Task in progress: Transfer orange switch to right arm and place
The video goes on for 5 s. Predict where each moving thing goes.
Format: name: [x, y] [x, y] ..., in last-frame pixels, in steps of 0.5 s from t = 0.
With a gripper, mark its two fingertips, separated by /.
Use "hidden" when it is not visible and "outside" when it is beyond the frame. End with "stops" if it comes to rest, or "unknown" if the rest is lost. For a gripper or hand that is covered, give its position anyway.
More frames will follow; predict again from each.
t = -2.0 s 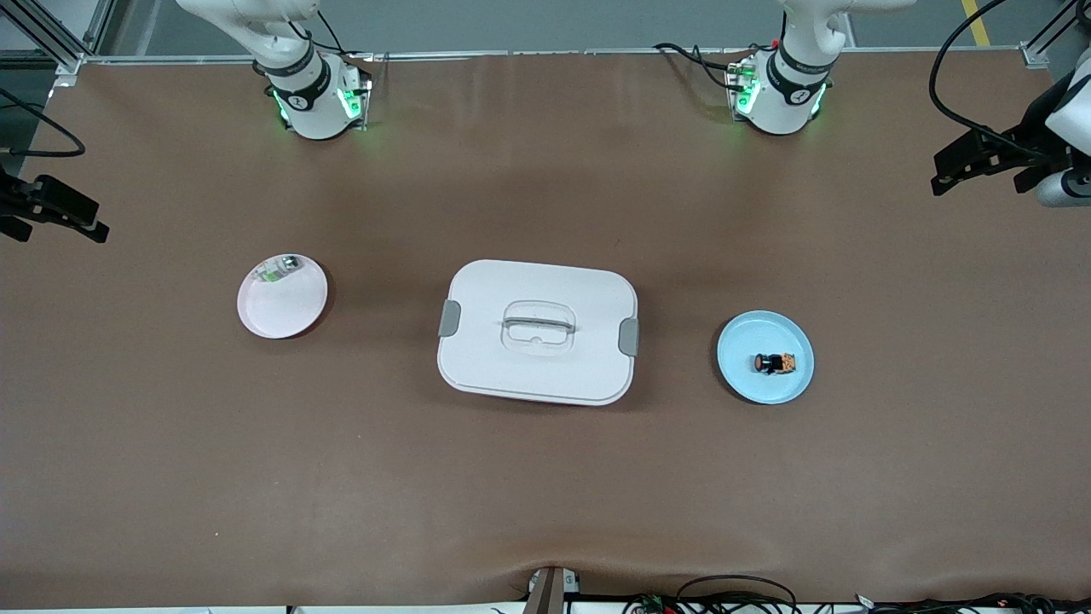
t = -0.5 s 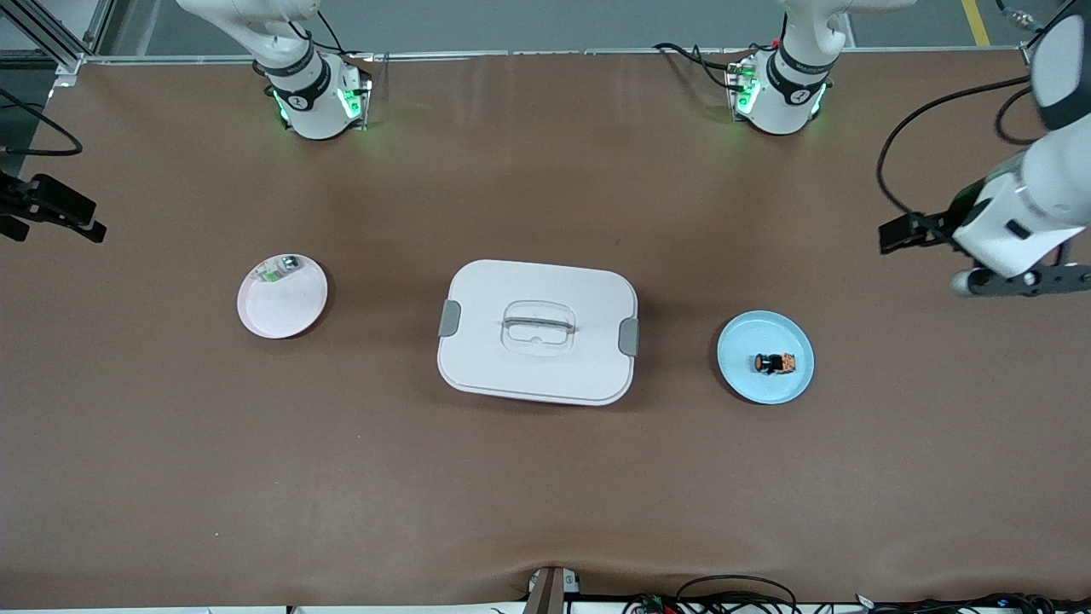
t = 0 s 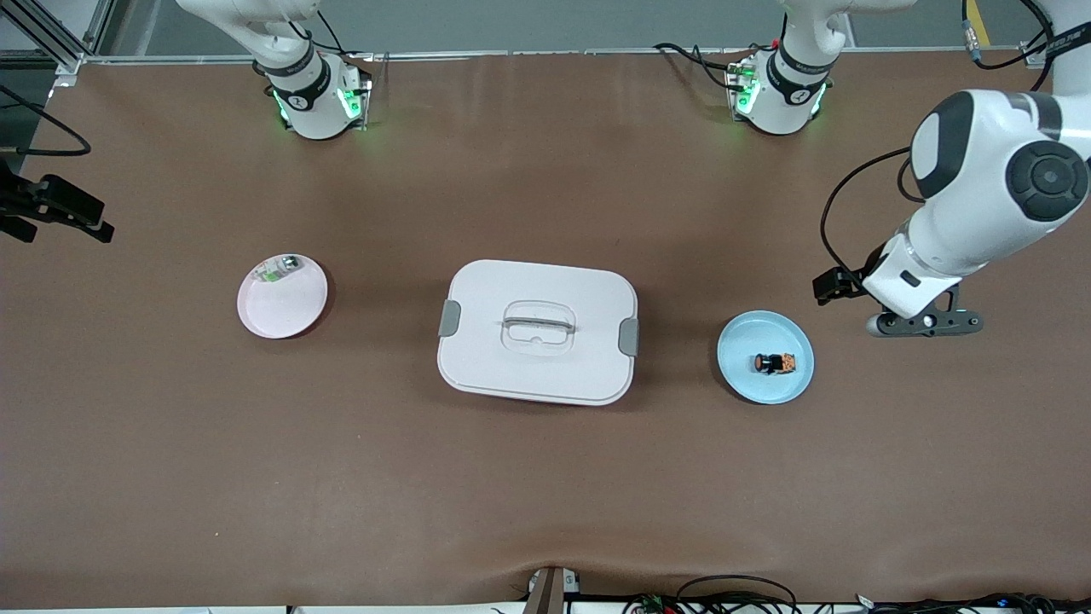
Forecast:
robot's left gripper: [823, 299]/[880, 298] [804, 311]/[858, 310] [781, 325]/[831, 325] [767, 333]/[815, 335] [756, 350]/[802, 351] [754, 356]/[799, 357] [752, 360]/[796, 361] [752, 362]/[795, 363] [760, 370]/[793, 370] [767, 371]/[804, 368] [700, 339]/[738, 329]
robot's right gripper: [36, 236]/[108, 236] [90, 251]/[160, 246] [151, 243]/[221, 231] [161, 260]/[229, 248] [201, 257]/[264, 246] [246, 252]/[309, 243] [257, 253]/[319, 246] [252, 253]/[314, 246] [259, 252]/[321, 244] [295, 255]/[349, 246] [347, 252]/[390, 245]

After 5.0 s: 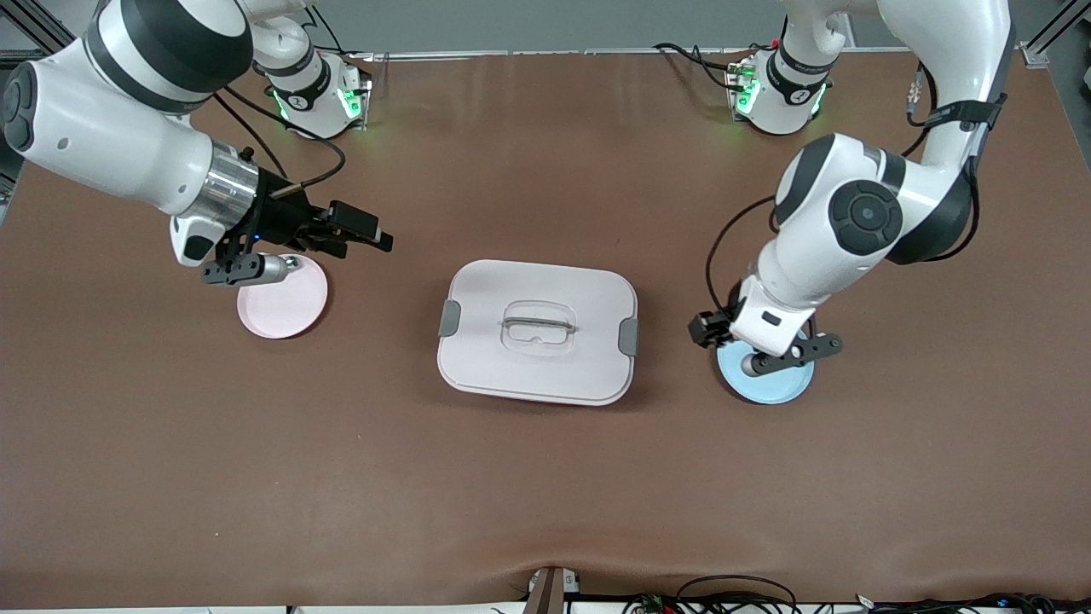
orange and black switch: hidden hidden [530, 227] [506, 215] [488, 212] [477, 213] [472, 211] [471, 210] [443, 221] [384, 244] [285, 273]
robot's left gripper: [700, 339]/[737, 329] [598, 295]/[630, 275] [522, 255]/[547, 225] [490, 241]/[509, 204] [470, 239]/[488, 201] [469, 239]/[486, 202] [463, 233]/[481, 196] [461, 231]/[479, 194] [472, 252]/[499, 205] [557, 310]/[587, 266] [697, 344]/[741, 309]
robot's right gripper: [348, 252]/[390, 245] [377, 235]/[410, 233] [430, 228]/[462, 226] [434, 226]/[466, 228] [459, 208]/[494, 208] [464, 204]/[500, 204] [470, 204]/[501, 204] [484, 206]/[497, 205] [476, 209]/[490, 209] [387, 230]/[403, 226] [274, 266]/[290, 255]

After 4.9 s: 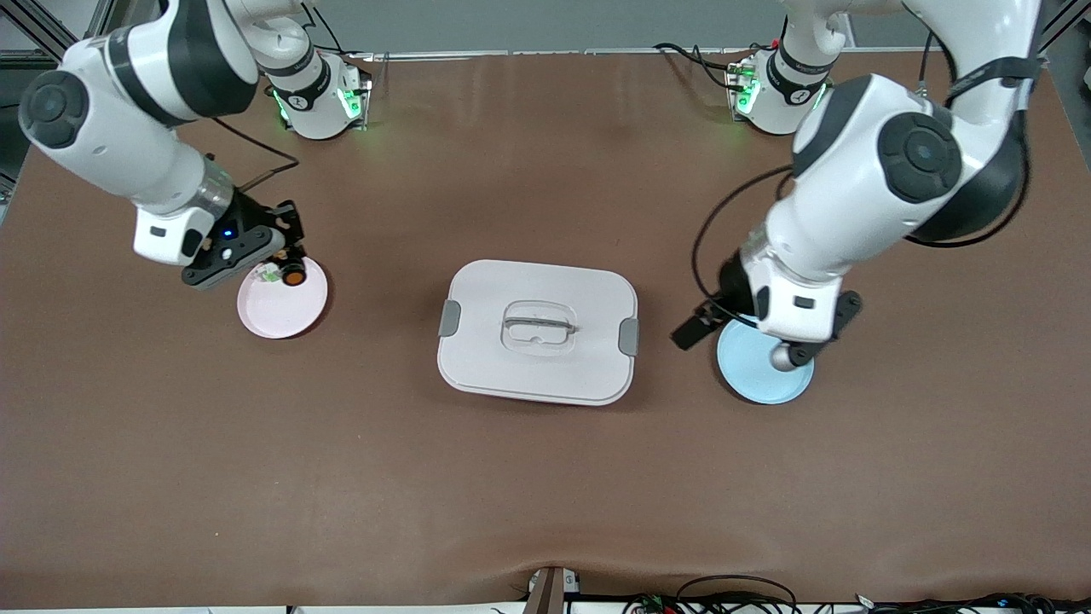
orange and black switch: [292, 269] [244, 297] [236, 326] [268, 317] [272, 314] [275, 312] stops
robot's left gripper: [678, 341]/[720, 305] [795, 344]/[848, 317] [892, 319]/[953, 300] [911, 255]/[982, 243] [911, 210]/[984, 203] [894, 200]/[967, 196] stops
robot's right gripper: [284, 262]/[301, 253] [230, 295]/[244, 282] [221, 329]/[232, 314] [254, 325]/[261, 311] [257, 324]/[262, 310] [260, 322]/[265, 307] [263, 321]/[268, 306] [270, 319]/[274, 305] [268, 325]/[276, 299] [251, 338]/[266, 298] [184, 341]/[209, 296]

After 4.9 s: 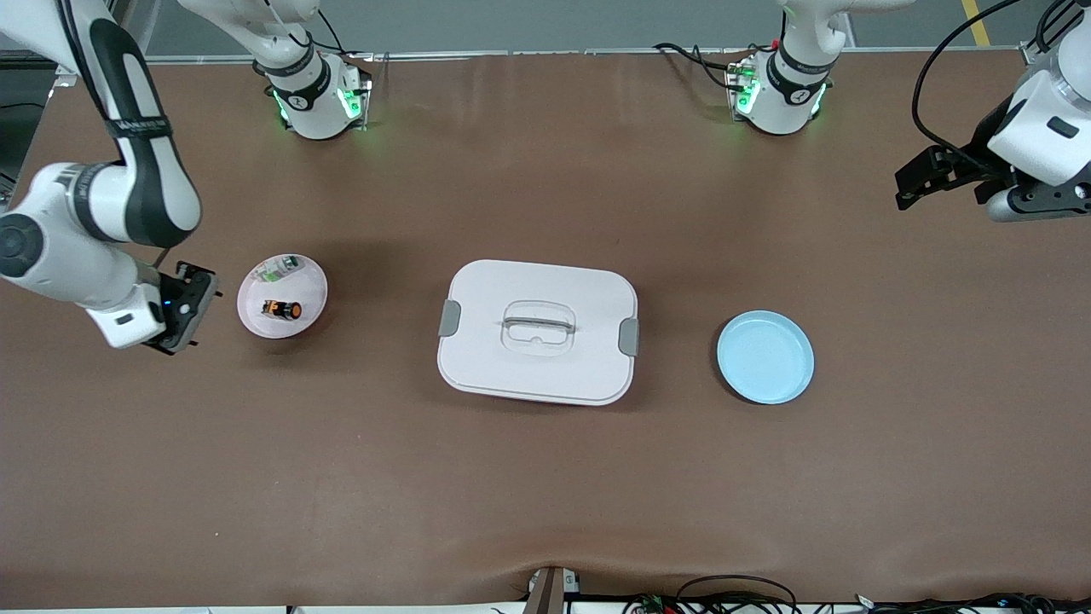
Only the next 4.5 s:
robot's left gripper: [902, 204]/[974, 198] [898, 203]/[971, 198] [898, 203]/[970, 198] [899, 203]/[971, 198] [900, 203]/[972, 198] [901, 203]/[974, 198] [908, 203]/[980, 197] [909, 202]/[982, 196] [927, 201]/[1002, 194] [901, 192]/[974, 187]
robot's right gripper: [192, 340]/[216, 296] [186, 313]/[227, 272] [182, 261]/[241, 237] [73, 242]/[144, 231] [63, 250]/[134, 245] [74, 252]/[139, 255] [73, 253]/[138, 256] [70, 255]/[135, 258] [45, 241]/[111, 246] [48, 241]/[114, 245]

